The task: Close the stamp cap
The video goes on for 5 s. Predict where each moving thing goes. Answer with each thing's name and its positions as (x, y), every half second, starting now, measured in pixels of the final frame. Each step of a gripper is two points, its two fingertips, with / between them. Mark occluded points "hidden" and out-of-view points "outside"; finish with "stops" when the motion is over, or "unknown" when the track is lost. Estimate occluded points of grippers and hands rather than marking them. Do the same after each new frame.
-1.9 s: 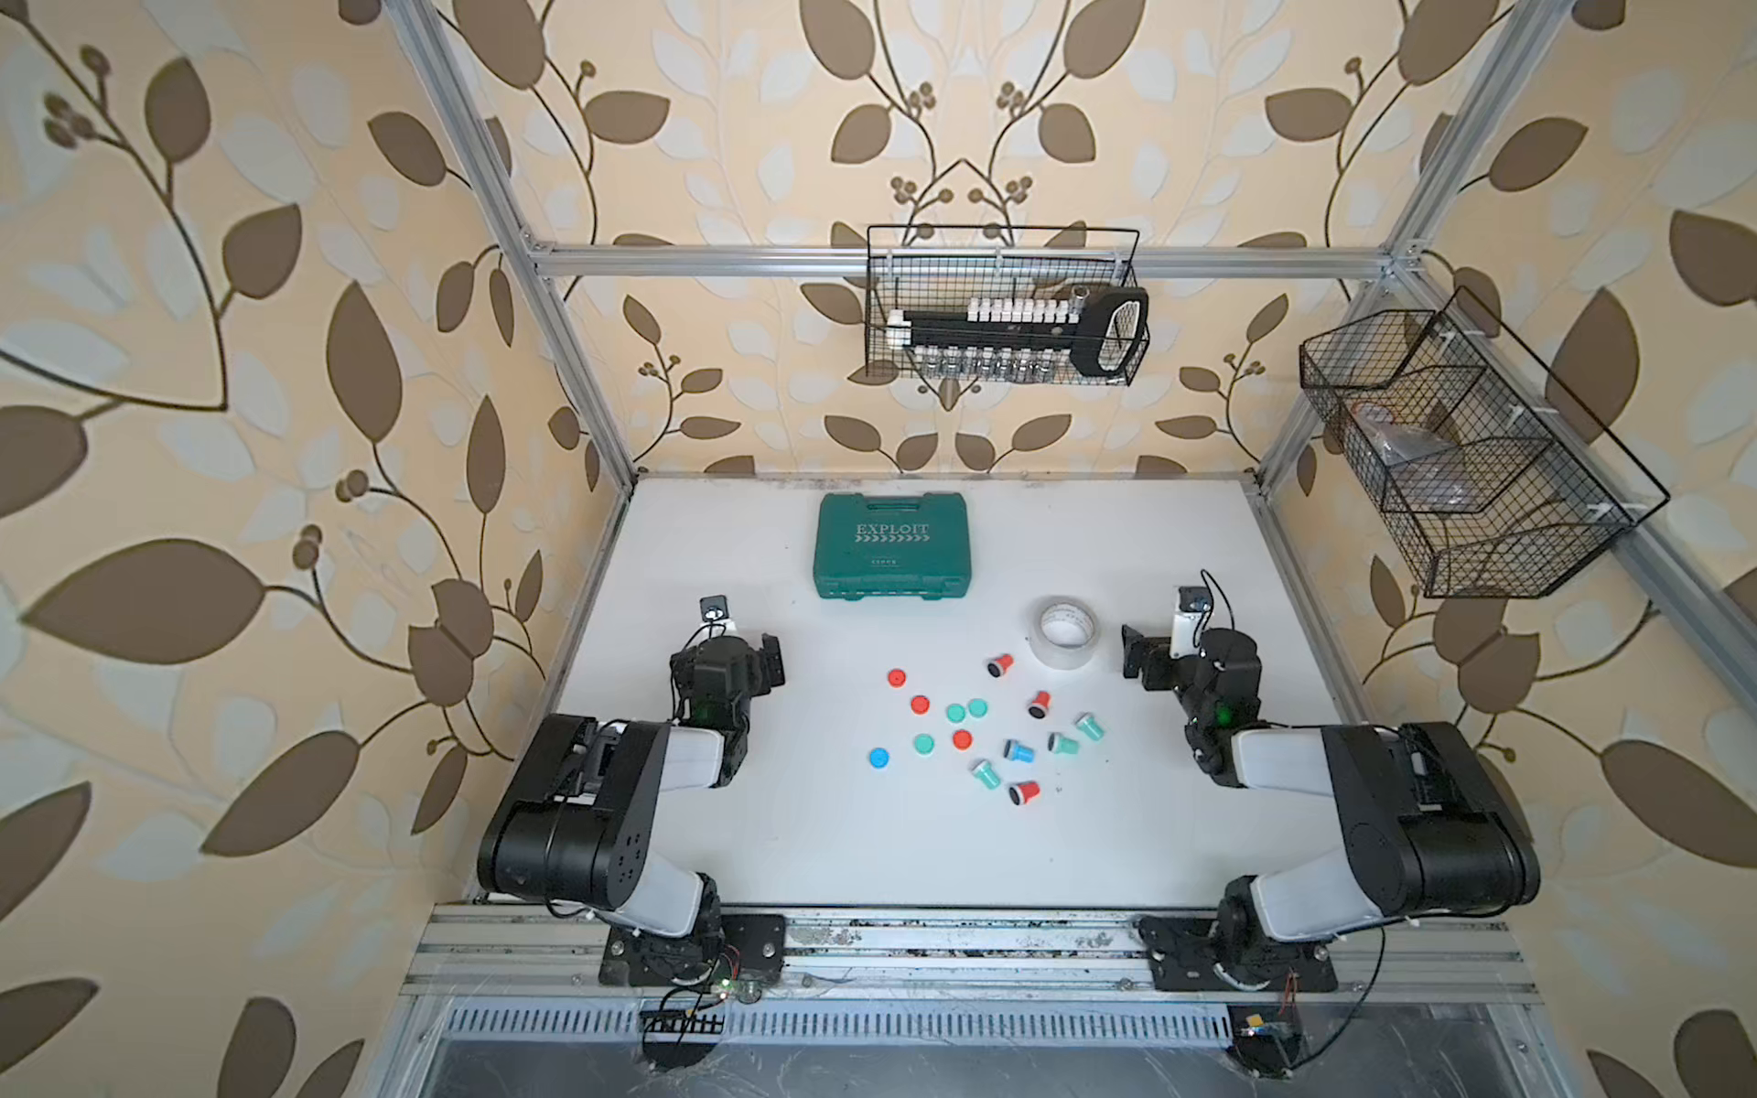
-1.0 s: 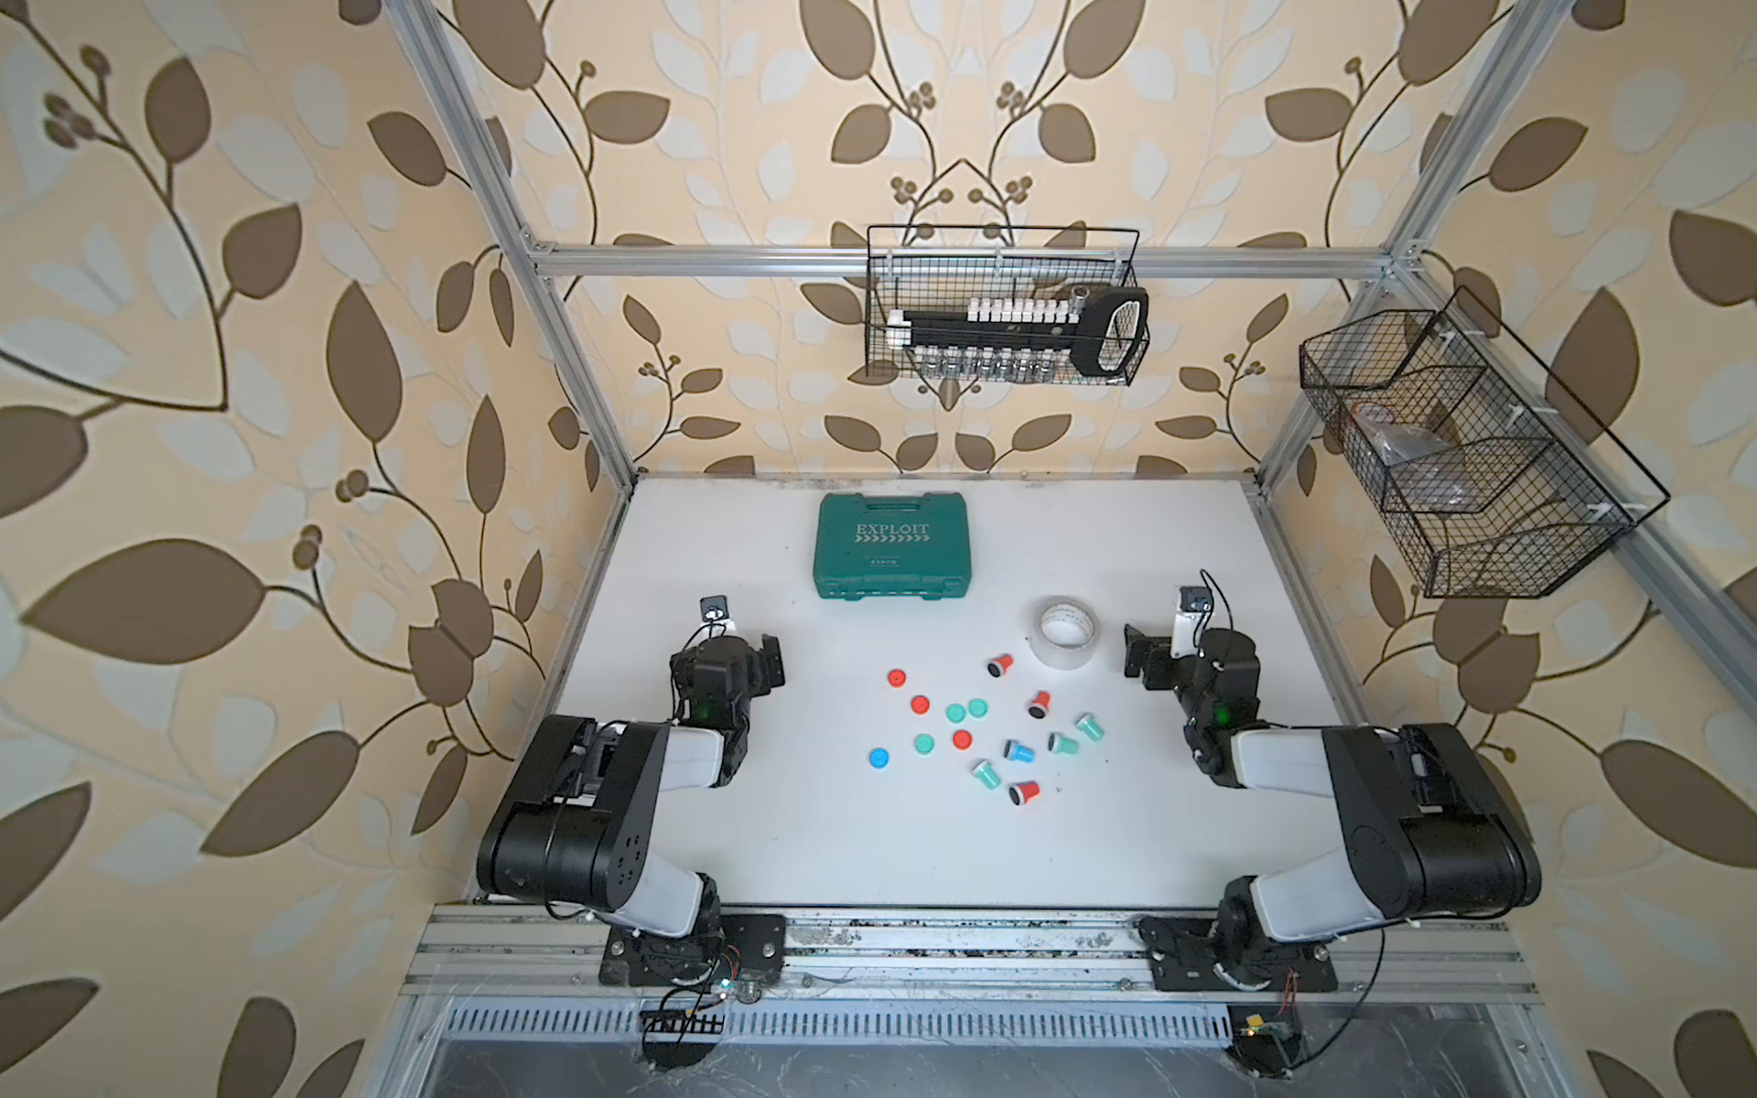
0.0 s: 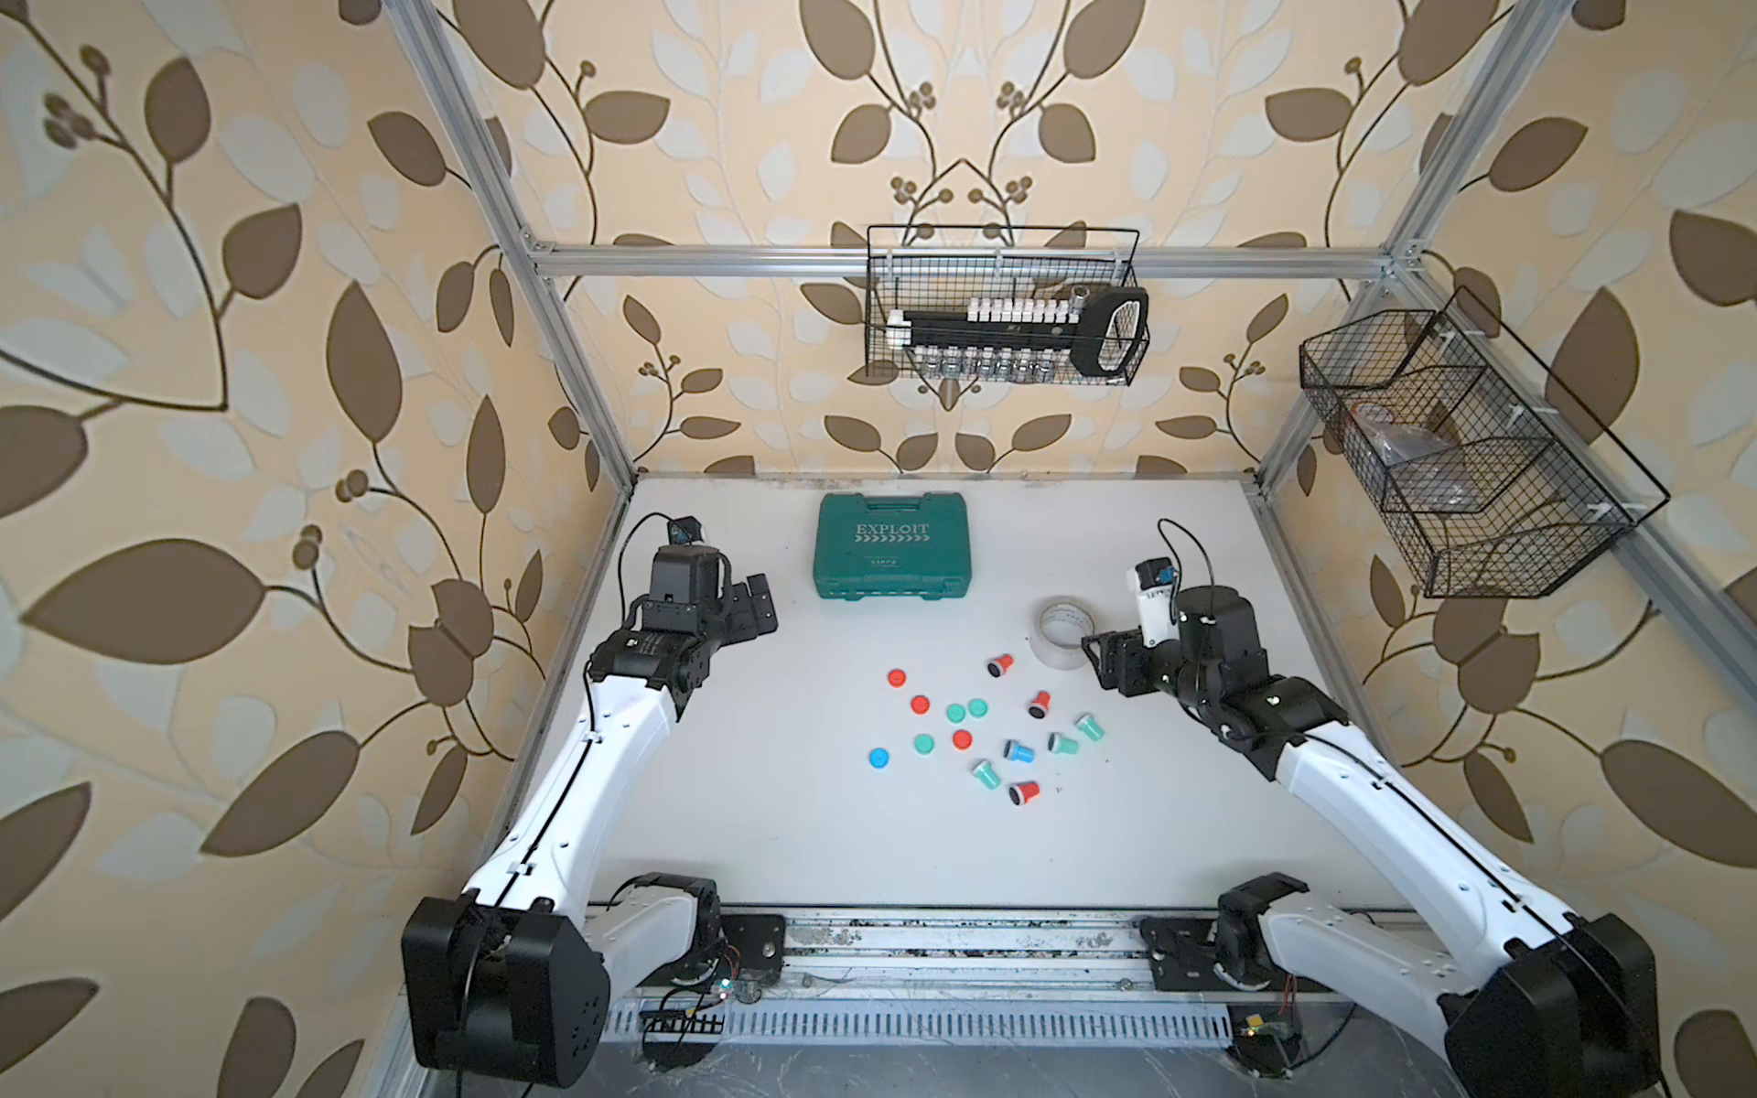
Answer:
blue stamp: (1019, 749) (1019, 749) (1019, 749) (1019, 749) (1019, 749) (1019, 749) (1019, 749) (1019, 749) (1019, 749) (1011, 712) (1005, 684)
robot's left gripper: (689, 611)/(761, 594) (708, 618)/(777, 601) (713, 619)/(782, 602) (715, 622)/(783, 606) (717, 621)/(785, 605) (718, 620)/(786, 604) (720, 620)/(788, 604) (722, 620)/(789, 604) (721, 623)/(788, 607) (773, 615)/(836, 599) (931, 668)/(986, 665)
robot's right gripper: (1087, 643)/(1136, 634) (1057, 686)/(1103, 666) (1033, 723)/(1066, 689) (1031, 770)/(1041, 737) (1028, 759)/(1033, 735) (1026, 738)/(1032, 718) (1020, 748)/(1024, 730) (1024, 758)/(1027, 741) (1023, 760)/(1024, 752) (1011, 707)/(1013, 699) (1010, 700)/(1012, 691)

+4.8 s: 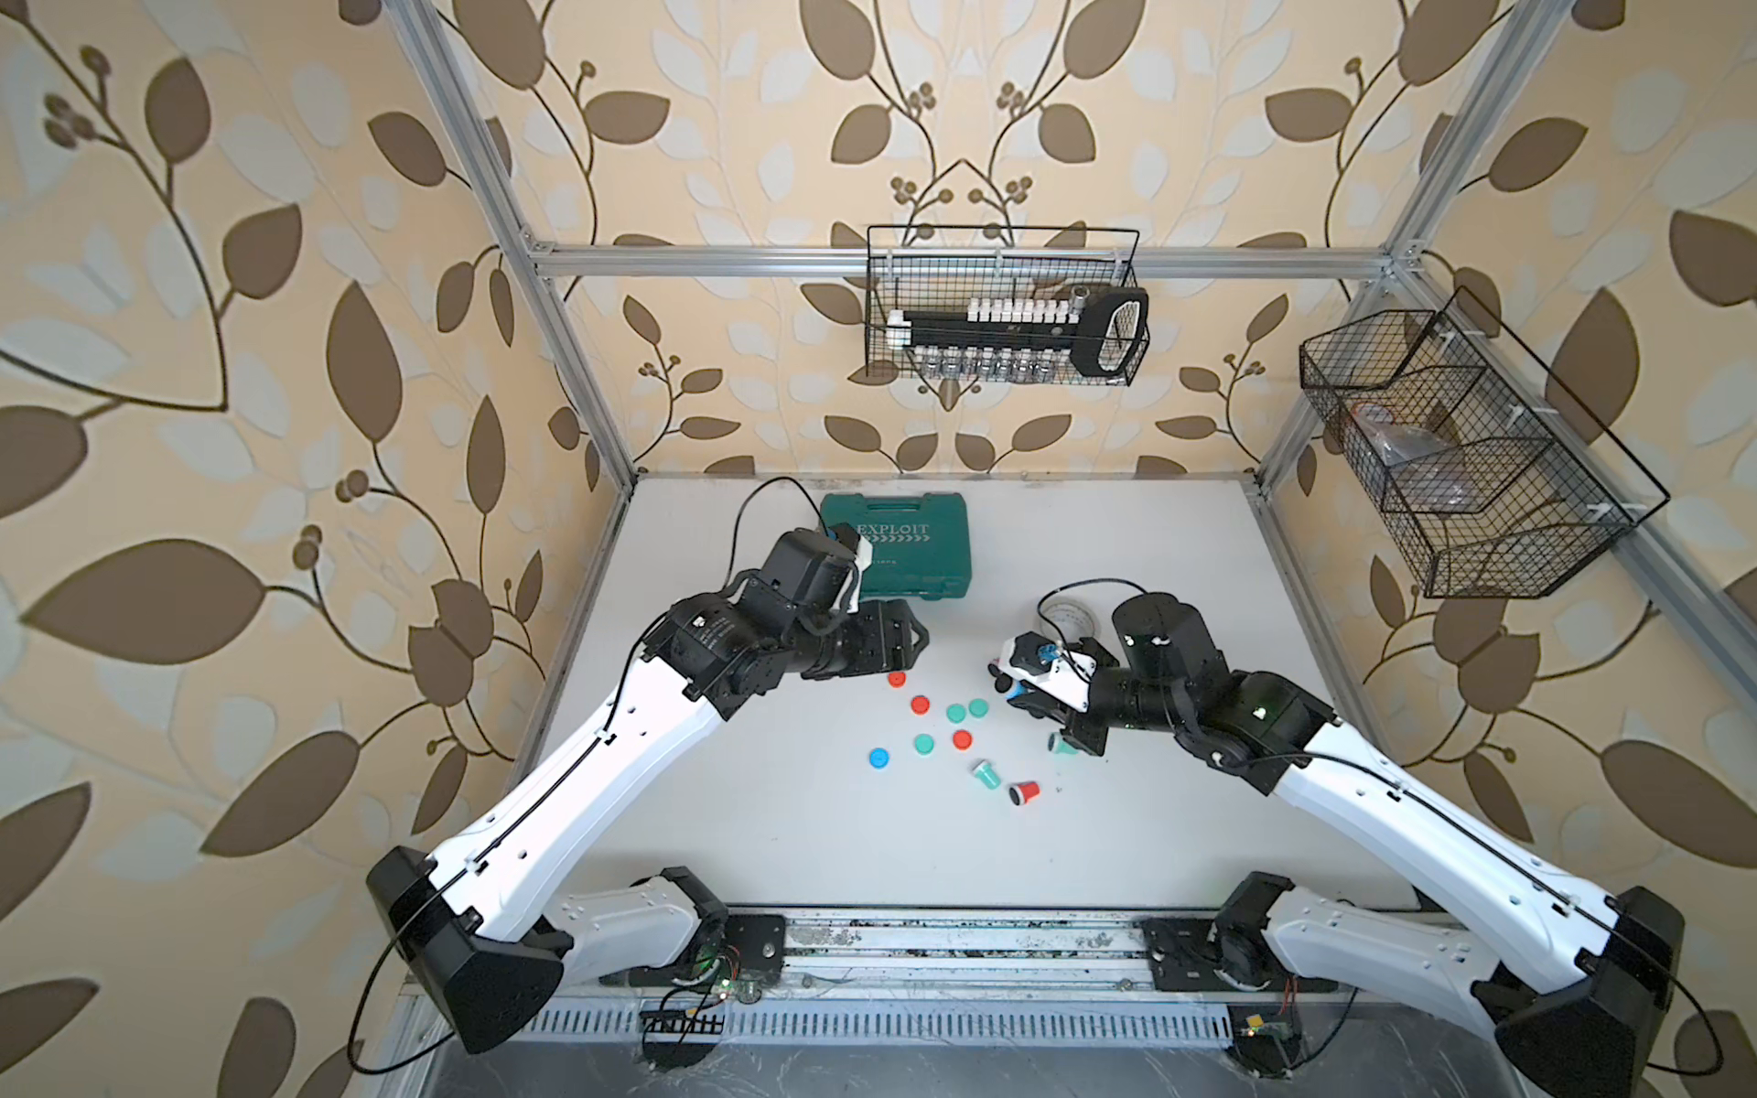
blue stamp: (1005, 684) hidden hidden hidden (1025, 675) (1043, 644) (1067, 645) (1078, 648) stops
robot's left gripper: (873, 647)/(927, 640) (974, 686)/(1022, 685) (998, 691)/(1027, 689) (1006, 688)/(1026, 686) (1008, 666)/(1027, 664) (1019, 637)/(1032, 636) (1049, 641)/(1060, 642) (1055, 641)/(1065, 641) stops
robot's right gripper: (1012, 696)/(1014, 688) (1011, 698)/(1013, 689) (1013, 700)/(1016, 692) (1015, 699)/(1017, 689) (1032, 702)/(1047, 656) (1084, 654)/(1103, 589) (1066, 651)/(1071, 600) (1066, 655)/(1069, 610) (1062, 654)/(1064, 616) stops

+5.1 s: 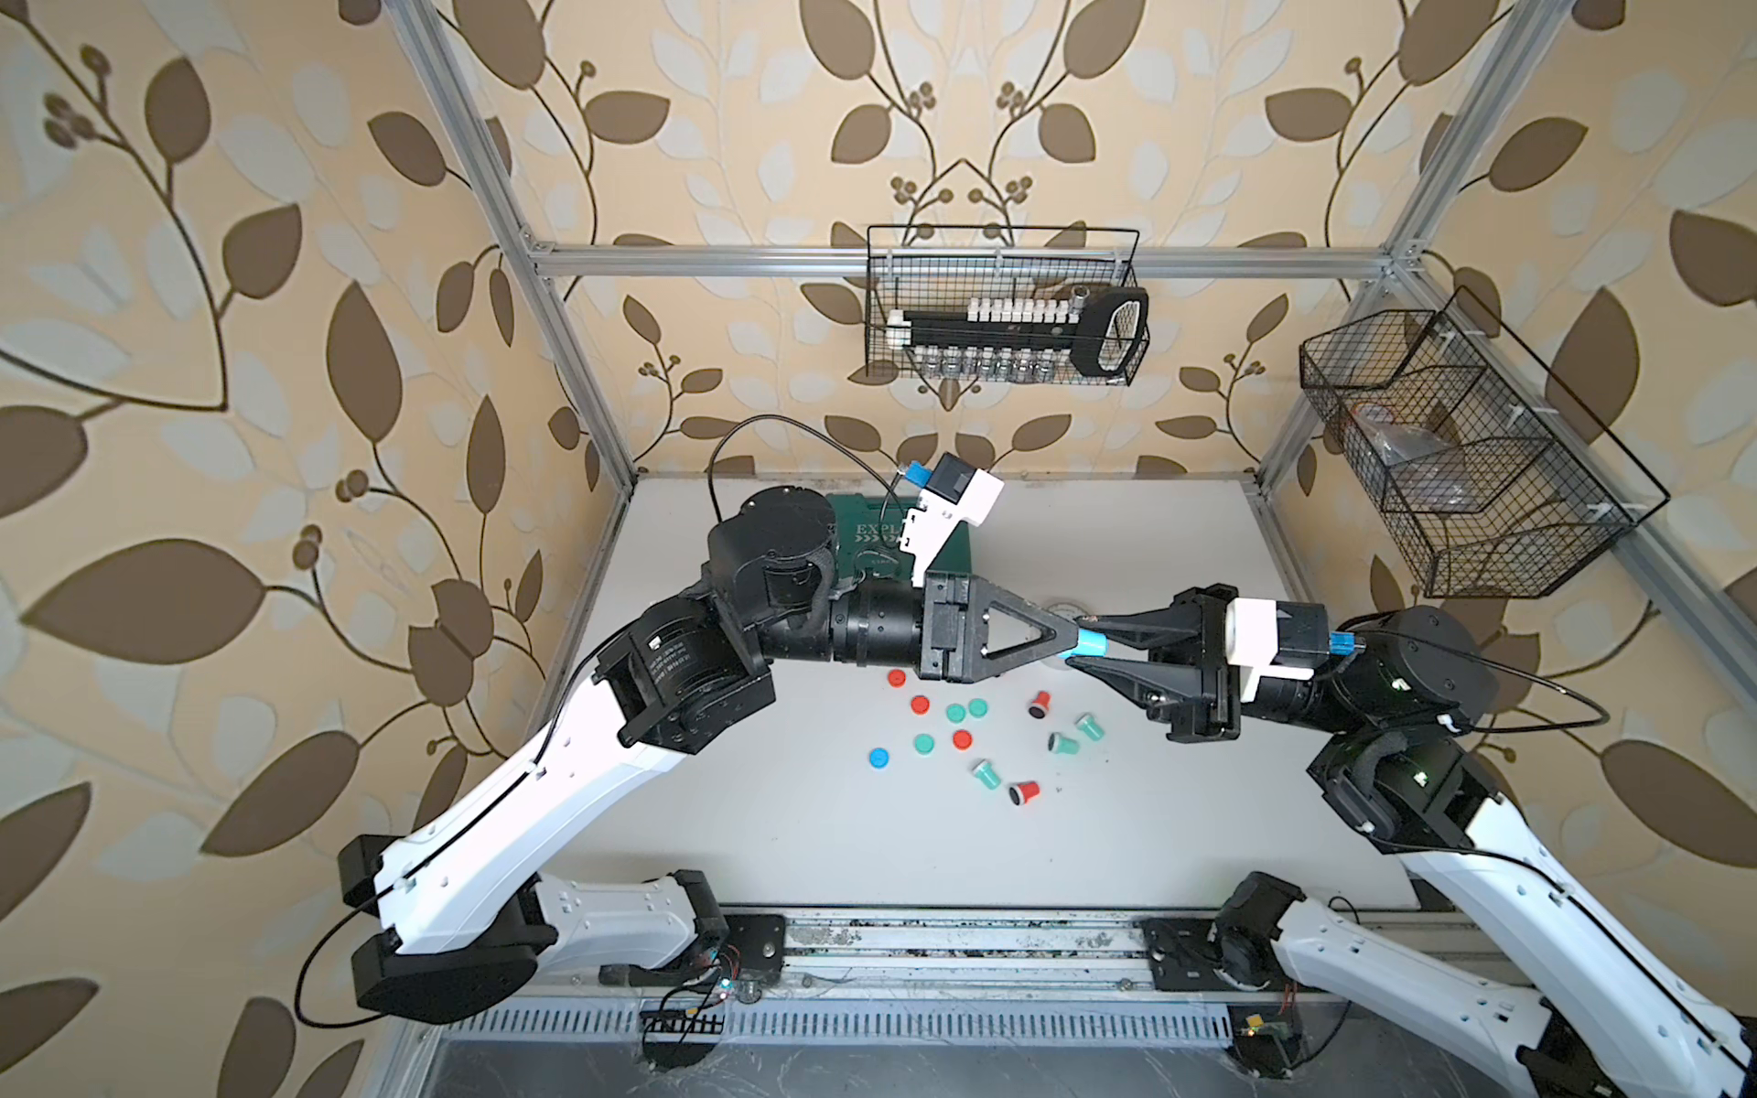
blue stamp: (1087, 642) (1087, 640) (1059, 631) (1026, 635) (1007, 659) hidden hidden hidden hidden hidden hidden
robot's left gripper: (1067, 636)/(1076, 636) (1067, 636)/(1076, 636) (1009, 620)/(1048, 622) (818, 600)/(885, 596) (748, 659)/(806, 641) (734, 680)/(793, 663) (678, 682)/(736, 650) stops
robot's right gripper: (1073, 650)/(1075, 624) (1074, 644)/(1074, 634) (1063, 642)/(1064, 632) (1024, 630)/(1027, 625) (1007, 686)/(1012, 684) (976, 693)/(981, 690) (896, 727)/(901, 723) (883, 747)/(887, 744) stops

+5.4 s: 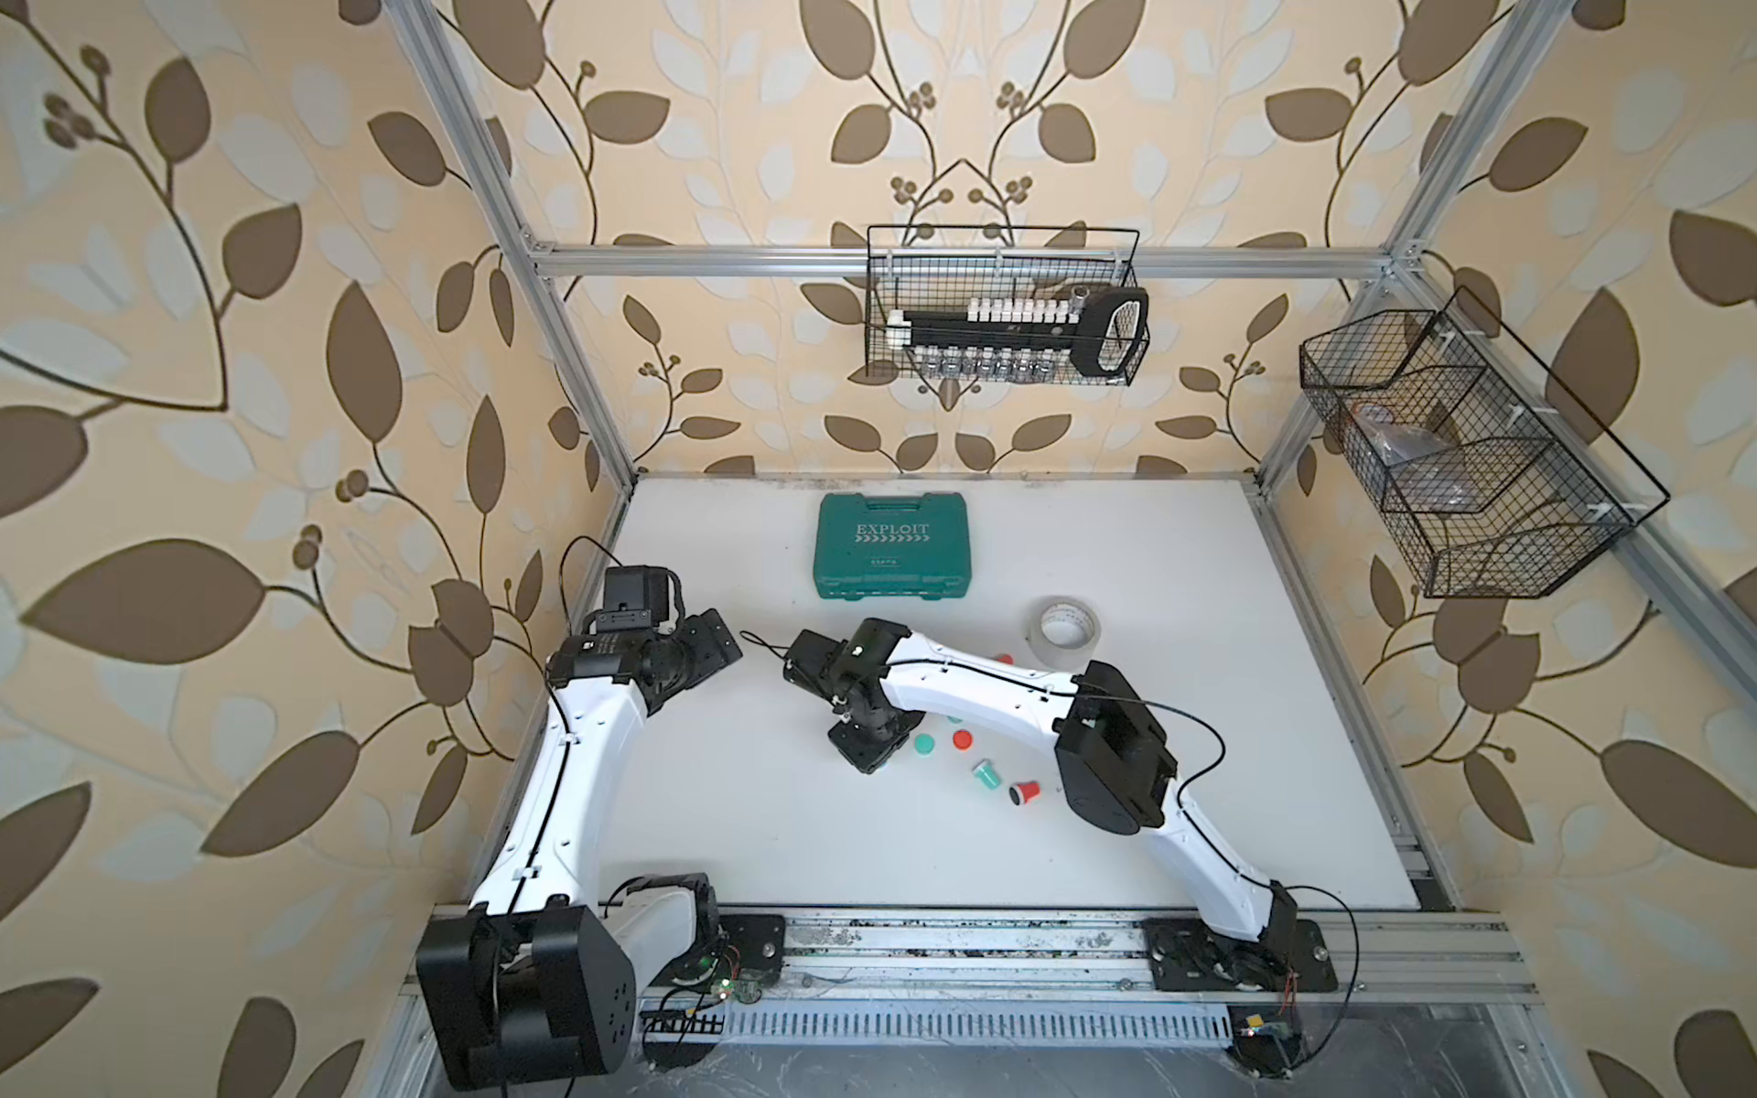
robot's right gripper: (877, 753)/(881, 749) (878, 755)/(882, 751) (877, 757)/(881, 753) (875, 759)/(879, 756) (877, 761)/(881, 758) (877, 761)/(881, 758) (891, 742)/(896, 739) (1002, 668)/(1007, 666) (1134, 666)/(1139, 666) (1124, 670)/(1140, 669) (1130, 644)/(1151, 643)

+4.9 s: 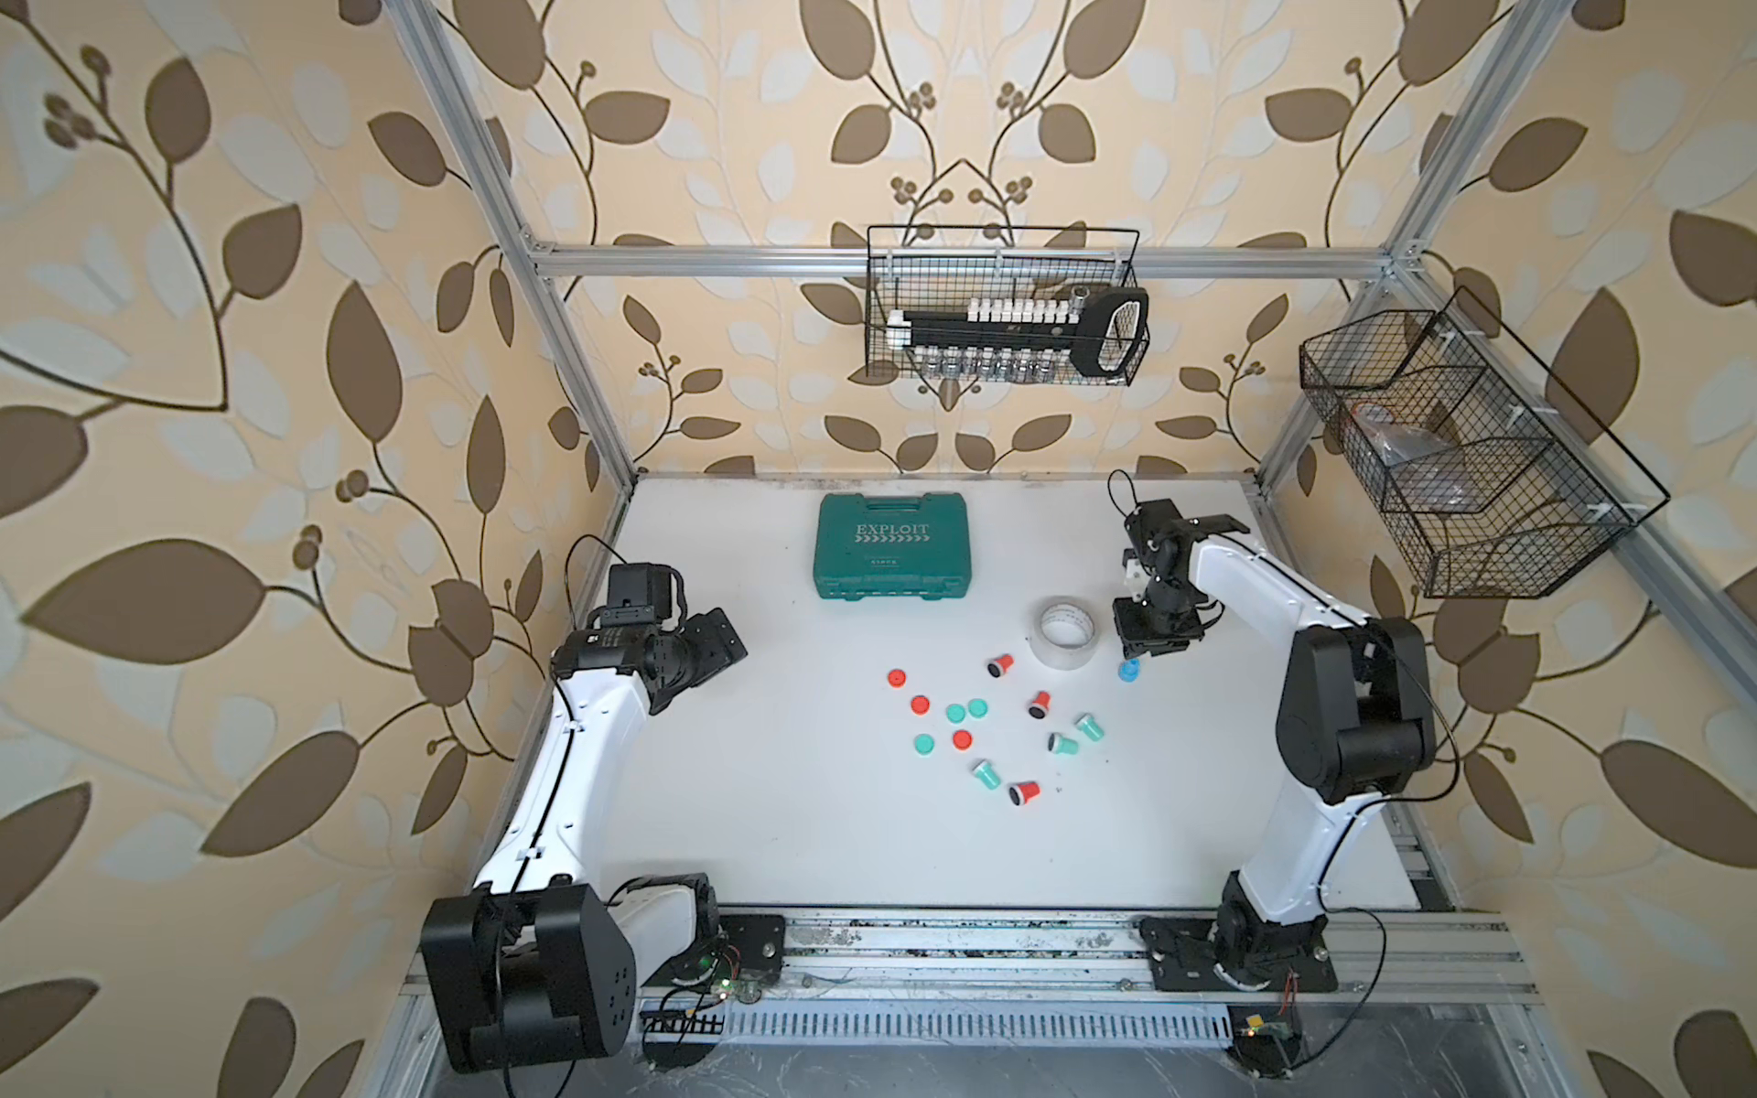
robot's left gripper: (680, 679)/(736, 644) (681, 679)/(736, 644) (682, 680)/(738, 644) (682, 680)/(738, 645) (688, 679)/(741, 644) (802, 684)/(853, 668) (785, 682)/(842, 672) stops
robot's right gripper: (1130, 654)/(1150, 653) (1103, 706)/(1121, 703) (1079, 726)/(1095, 722) (1079, 739)/(1095, 735) (1083, 743)/(1095, 739) (1064, 705)/(1074, 700) (1070, 706)/(1082, 704) (1064, 704)/(1082, 701) (1069, 725)/(1087, 722) stops

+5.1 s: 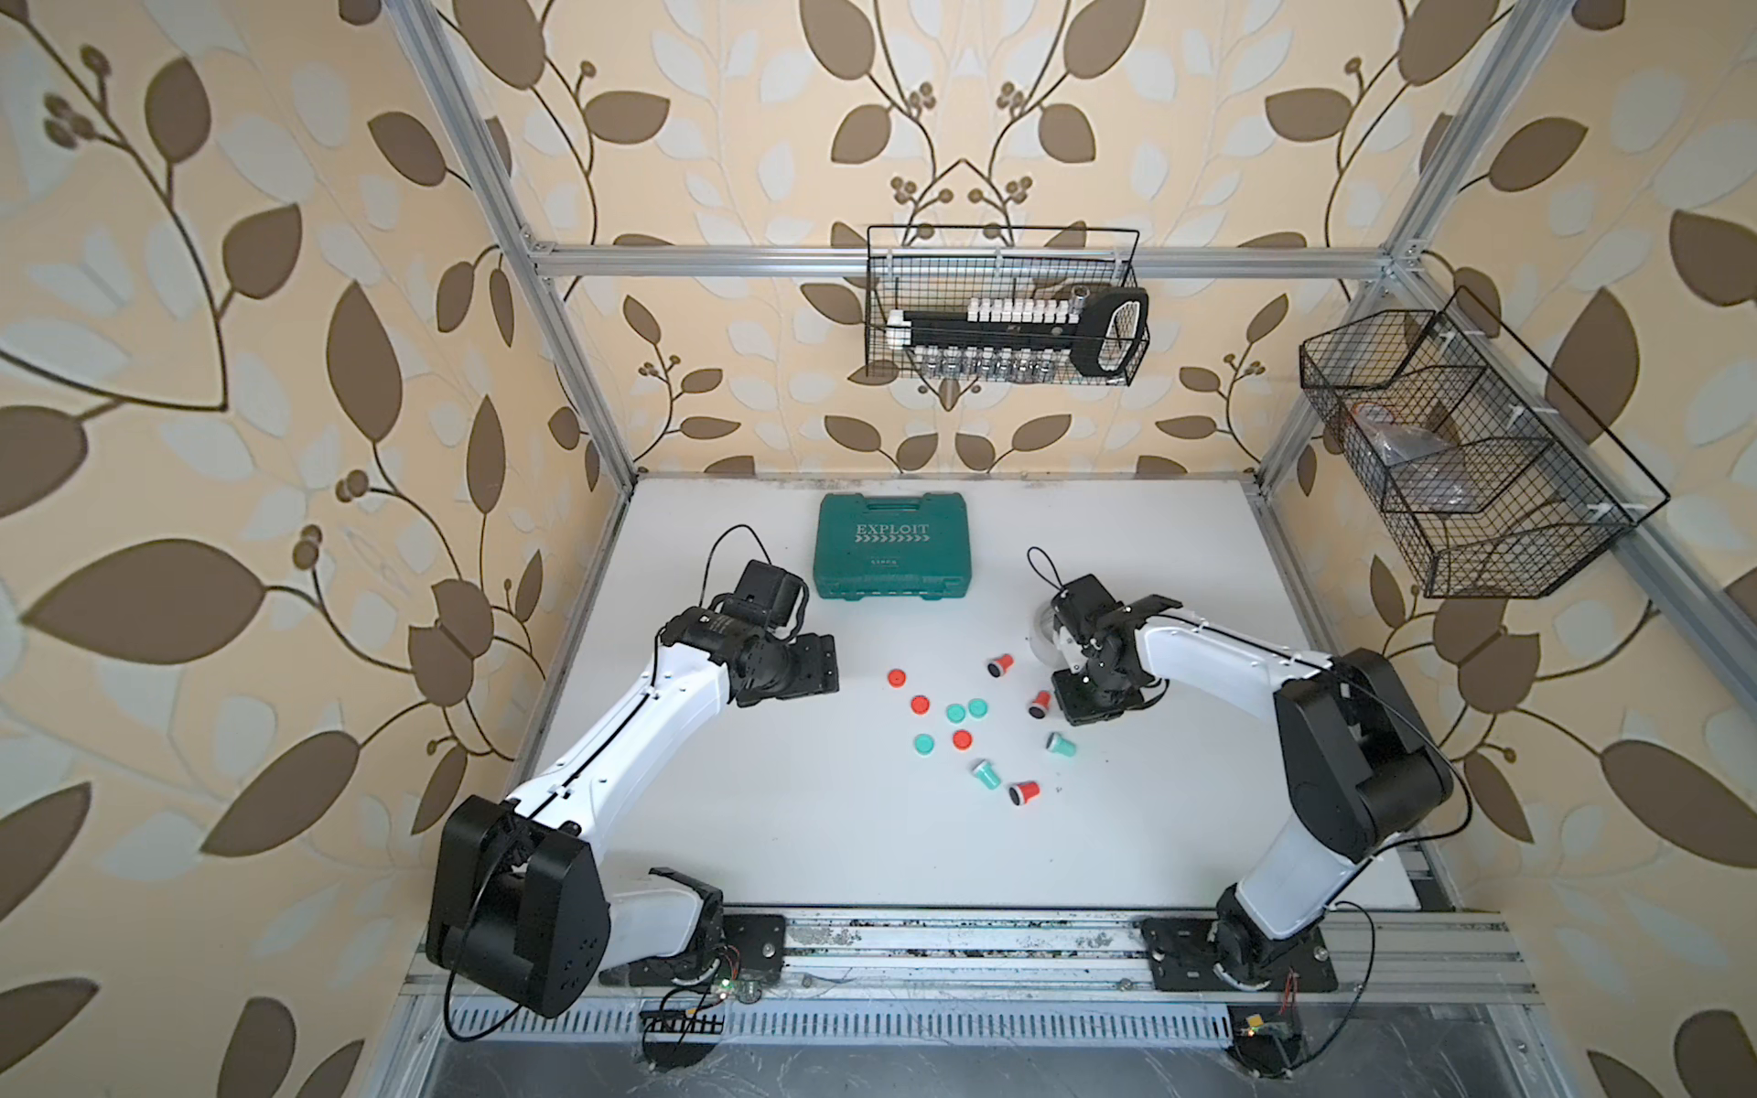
green stamp: hidden (1021, 703) hidden hidden (1005, 719) (1005, 719) hidden (1035, 675) (1064, 648) (1082, 632) (1087, 623)
robot's left gripper: (778, 684)/(835, 674) (857, 662)/(906, 658) (965, 707)/(1009, 710) (976, 713)/(1012, 714) (991, 706)/(1012, 706) (990, 708)/(1015, 708) (998, 711)/(1018, 710) (1014, 686)/(1032, 684) (1058, 641)/(1071, 636) (1074, 623)/(1085, 616) (1080, 617)/(1089, 609)
robot's right gripper: (1075, 717)/(1082, 715) (1034, 699)/(1038, 695) (1004, 727)/(1006, 720) (1000, 726)/(1002, 719) (1002, 729)/(1004, 722) (1003, 727)/(1004, 720) (1005, 721)/(1006, 714) (1030, 706)/(1037, 677) (1068, 658)/(1078, 621) (1072, 635)/(1079, 603) (1077, 629)/(1082, 602)

